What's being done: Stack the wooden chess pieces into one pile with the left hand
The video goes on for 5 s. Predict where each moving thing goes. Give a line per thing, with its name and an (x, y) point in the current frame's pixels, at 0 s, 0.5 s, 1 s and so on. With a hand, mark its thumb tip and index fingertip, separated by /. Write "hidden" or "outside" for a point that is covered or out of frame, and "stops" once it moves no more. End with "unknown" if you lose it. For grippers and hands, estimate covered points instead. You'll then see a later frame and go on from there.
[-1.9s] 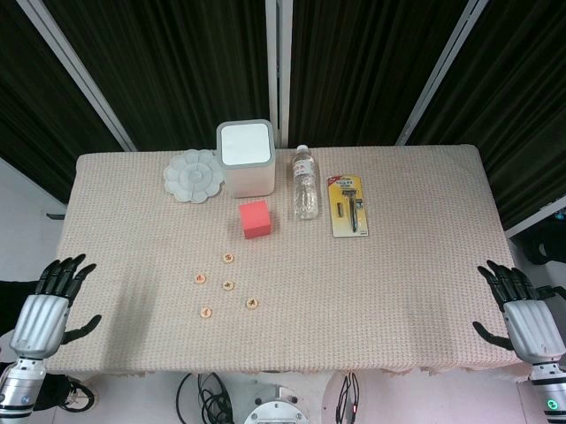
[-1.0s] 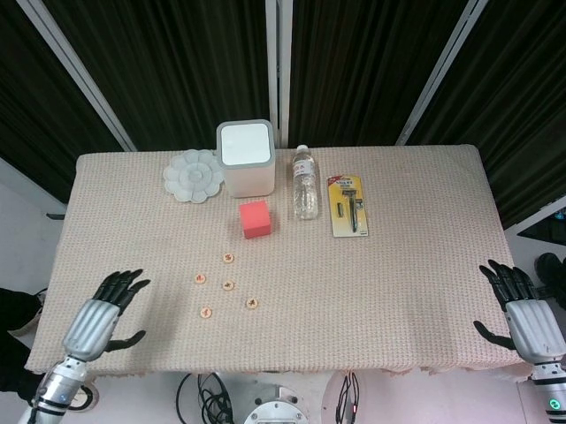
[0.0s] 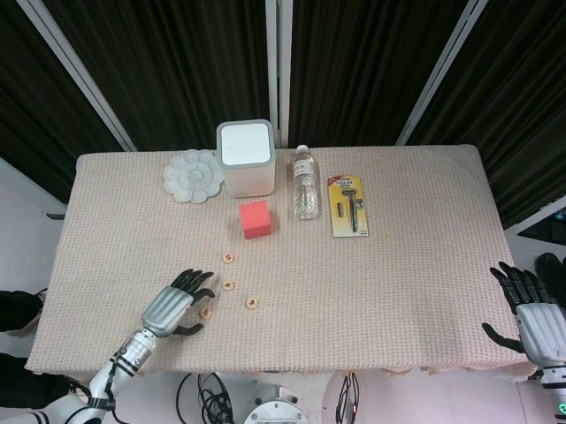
wooden chess piece with red character: (206, 313) (206, 313) (206, 313) (205, 303) (199, 285) (199, 280) (199, 278) hidden hidden hidden hidden
left robot hand: (203, 325)/(213, 296) (203, 319)/(209, 304) (204, 319)/(209, 305) (203, 309)/(207, 297) (198, 292)/(201, 279) (197, 287)/(200, 273) (198, 285)/(203, 269) (214, 293)/(221, 276) (221, 295)/(230, 279) (223, 294)/(229, 281) (221, 291)/(225, 279)

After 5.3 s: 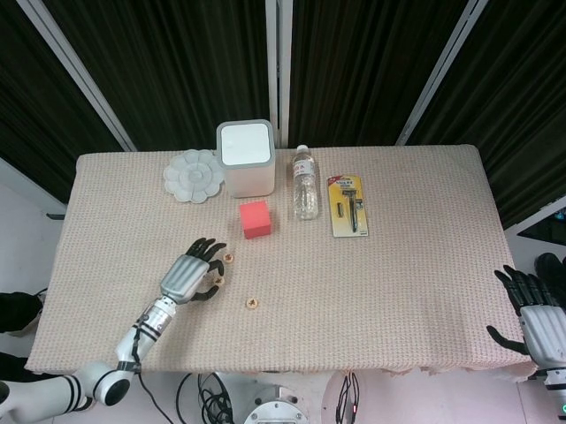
wooden chess piece with black character: (219, 281) (201, 278) stops
wooden chess piece with black character: (252, 303) (252, 303) (252, 303) (252, 303) (252, 303) (252, 303) (252, 303) (251, 304) (247, 299) (225, 288) (198, 276)
left robot hand: (218, 287)/(221, 275) (199, 284)/(202, 272) (198, 284)/(201, 271) (197, 284)/(201, 271) (204, 287)/(209, 273) (231, 302)/(237, 287) (245, 308)/(253, 295) (248, 310)/(255, 297) (244, 305)/(250, 293) (222, 294)/(227, 282) (196, 283)/(199, 269)

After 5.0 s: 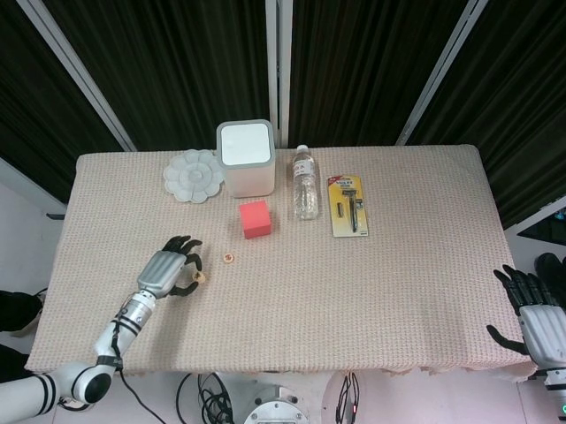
wooden chess piece with red character: (228, 258) (228, 258) (228, 258) (228, 258) (228, 258) (228, 258) (227, 260) (226, 261) (221, 263) (201, 272) (198, 275)
left robot hand: (196, 283)/(199, 269) (196, 283)/(200, 269) (205, 281)/(211, 262) (221, 277)/(226, 257) (233, 273)/(238, 253) (229, 268)/(233, 250) (227, 268)/(230, 253) (227, 267)/(229, 256) (223, 269)/(225, 256) (202, 279)/(204, 266) (199, 282)/(200, 269)

